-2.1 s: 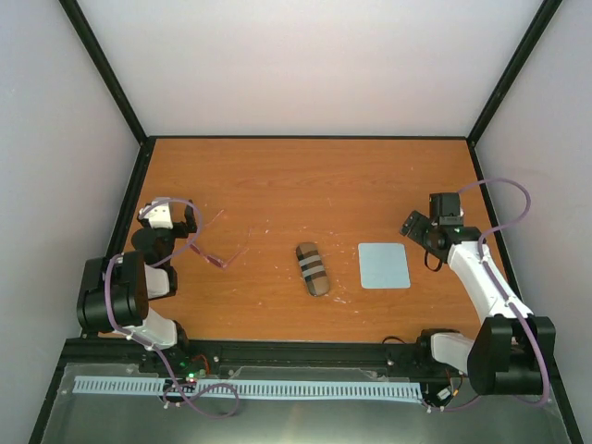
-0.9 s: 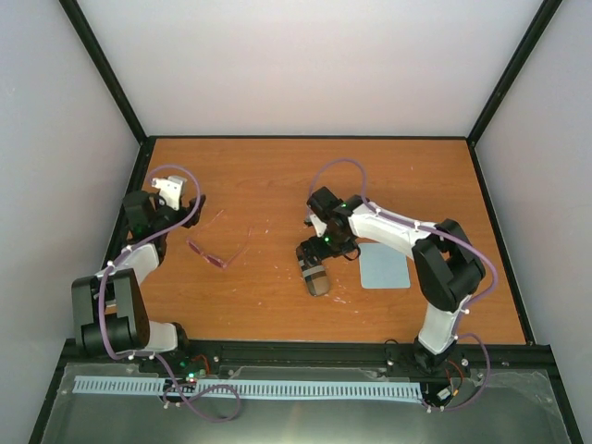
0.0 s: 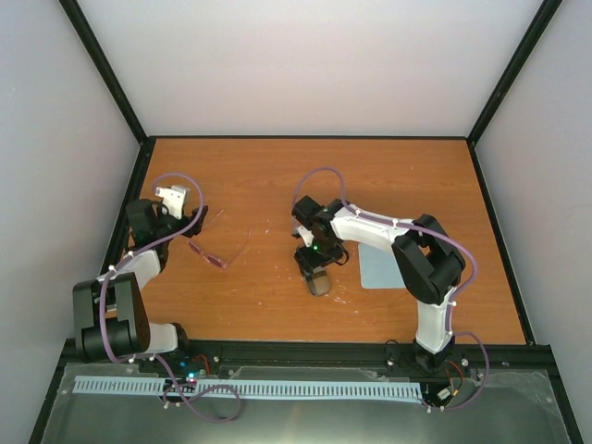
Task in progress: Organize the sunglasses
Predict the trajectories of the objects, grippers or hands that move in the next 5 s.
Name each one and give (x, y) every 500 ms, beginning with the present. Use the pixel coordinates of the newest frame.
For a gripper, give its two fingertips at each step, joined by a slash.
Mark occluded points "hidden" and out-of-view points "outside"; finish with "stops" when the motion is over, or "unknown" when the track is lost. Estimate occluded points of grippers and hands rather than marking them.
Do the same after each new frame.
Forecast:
plaid glasses case: (313, 269) (313, 270) (314, 270) (306, 252) (295, 232) (285, 225) (281, 219) (283, 218) (287, 218) stops
robot's left gripper: (186, 200)/(207, 207) (188, 201)/(208, 208) (189, 201)/(209, 209) (191, 201)/(211, 209) (245, 200)/(249, 207) (263, 210)/(267, 218) (264, 205)/(269, 216) (267, 202)/(273, 217) (271, 203)/(276, 218) (269, 208)/(275, 221) (267, 189)/(275, 207)
robot's right gripper: (304, 274)/(323, 263) (304, 272)/(322, 261) (304, 279)/(323, 266) (308, 273)/(323, 261) (287, 238)/(303, 235) (273, 225)/(286, 225) (274, 222)/(287, 223) (275, 221)/(287, 220) (279, 222)/(292, 222) (276, 221)/(287, 220) (281, 219)/(293, 217)

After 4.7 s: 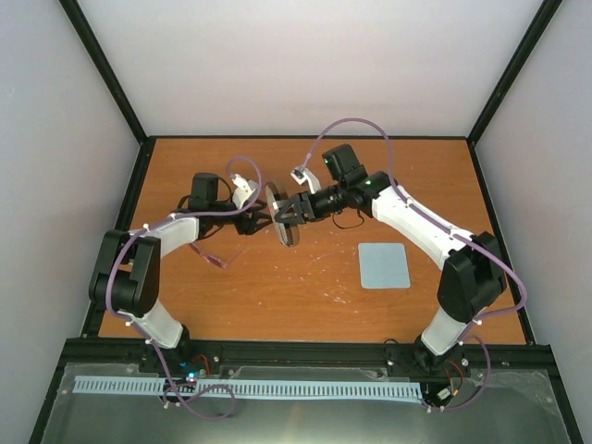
plaid glasses case: (282, 214) (289, 214) (287, 211) (287, 210) (292, 211) (300, 211) (300, 216) (297, 222) (298, 239) (301, 234) (306, 231)
robot's left gripper: (267, 206)/(275, 220) (267, 190)/(275, 207) (273, 195)/(276, 213) (277, 192)/(279, 207) (280, 194)/(282, 209) (286, 196)/(290, 209) (285, 201)/(291, 214) (272, 194)/(284, 217) (262, 191)/(275, 215) stops
robot's right gripper: (277, 218)/(288, 217) (282, 219)/(294, 217) (283, 216)/(296, 214) (281, 214)/(292, 212) (286, 215)/(298, 214) (293, 215)/(306, 215) (291, 219)/(304, 218) (294, 222)/(306, 221) (293, 238)/(304, 239) (299, 232)/(310, 233) (298, 235)/(313, 236)

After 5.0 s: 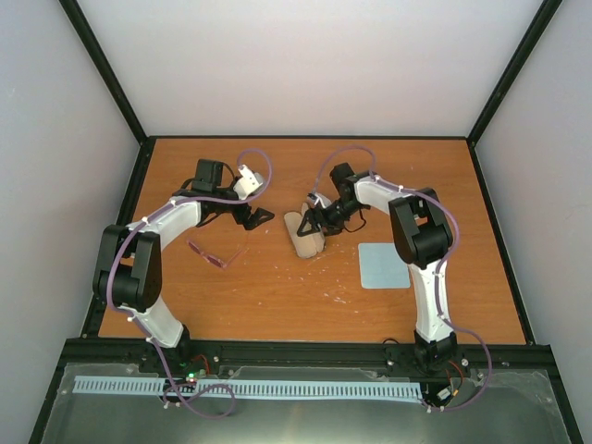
plaid glasses case: (306, 230) (311, 230) (311, 230) (311, 230) (309, 226) (309, 217) (306, 215) stops
robot's left gripper: (258, 192)/(272, 216) (260, 197)/(273, 218) (275, 170)/(280, 178) (289, 194)/(294, 202) (288, 207)/(292, 215) (286, 209)/(291, 215) (288, 210)/(295, 219) (285, 178)/(299, 198) (332, 186)/(336, 197) (347, 224)/(352, 238) (346, 221)/(352, 234)
robot's right gripper: (298, 235)/(313, 237) (312, 221)/(332, 220) (319, 244)/(320, 244) (321, 265)/(321, 265) (321, 262)/(322, 262) (337, 236)/(337, 236) (339, 223)/(341, 222) (371, 217)/(384, 216) (406, 244)/(417, 246) (401, 240)/(412, 241) (398, 241)/(409, 243)

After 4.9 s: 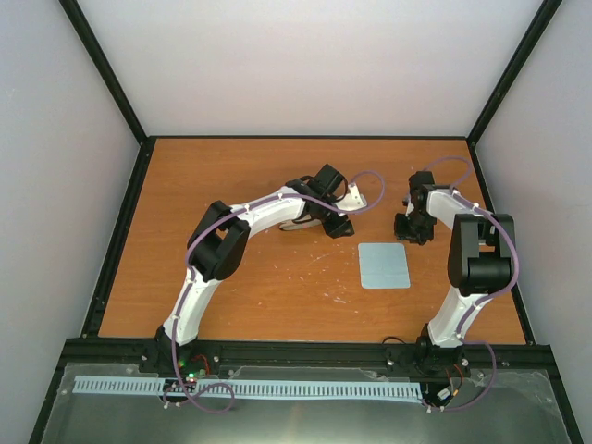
robot's left gripper: (346, 221)/(353, 234) (345, 221)/(352, 235) (345, 221)/(352, 235) (353, 232)/(359, 245) (358, 235)/(363, 249) (360, 235)/(365, 245) (364, 239)/(366, 247) (367, 246)/(367, 246) (358, 234)/(358, 234) (355, 224)/(356, 227) (358, 235)/(360, 241)
robot's right gripper: (399, 240)/(410, 242) (398, 244)/(406, 245) (402, 246)/(403, 246) (397, 249)/(398, 249) (398, 249)/(398, 249) (398, 249)/(398, 249) (398, 249)/(399, 249) (399, 249)/(400, 249) (399, 237)/(400, 237) (399, 230)/(399, 230) (398, 232)/(399, 232)

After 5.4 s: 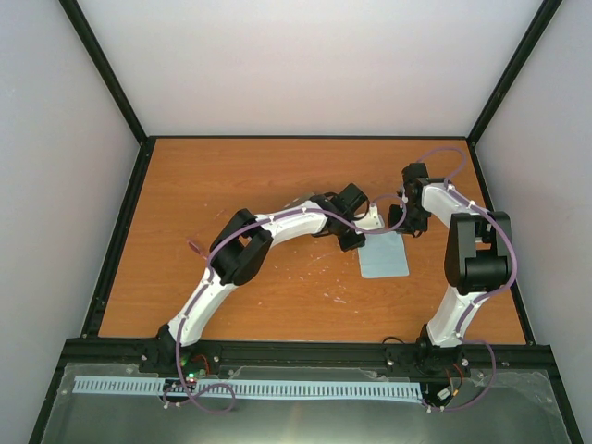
robot's left gripper: (361, 241)/(363, 246) (359, 233)/(362, 241) (354, 224)/(358, 232) (357, 227)/(361, 235) (357, 228)/(361, 236) (360, 234)/(360, 234) (358, 232)/(358, 232) (355, 224)/(358, 229) (356, 227)/(360, 234) (359, 232)/(361, 234) (361, 233)/(361, 233)

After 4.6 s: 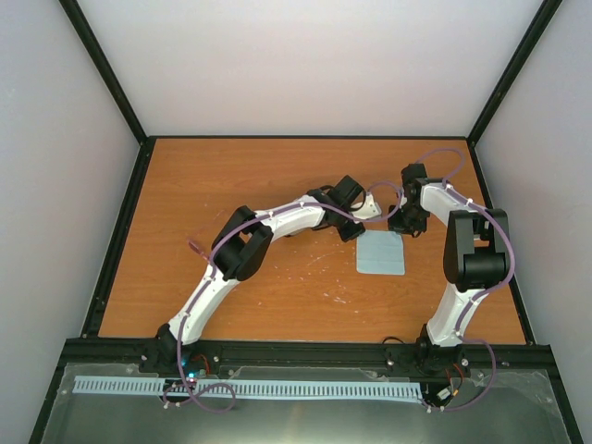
light blue cleaning cloth: (380, 253) (380, 253) (378, 249) (374, 243) (373, 241) (372, 242) (372, 242) (372, 243) (372, 246) (372, 249) (372, 251)
robot's left gripper: (361, 234)/(361, 234) (360, 232)/(360, 232) (357, 229)/(357, 229) (362, 216)/(362, 216) (362, 217)/(362, 217) (362, 218)/(362, 218) (362, 219)/(362, 219) (358, 225)/(358, 225) (355, 226)/(355, 226) (354, 239)/(354, 239) (352, 247)/(352, 247)
robot's right gripper: (397, 232)/(398, 232) (397, 231)/(398, 231) (398, 227)/(398, 227) (392, 227)/(401, 229) (388, 226)/(400, 228) (389, 225)/(394, 226) (391, 226)/(391, 226) (390, 223)/(391, 224) (390, 234)/(391, 234) (391, 242)/(392, 242) (390, 247)/(391, 247)

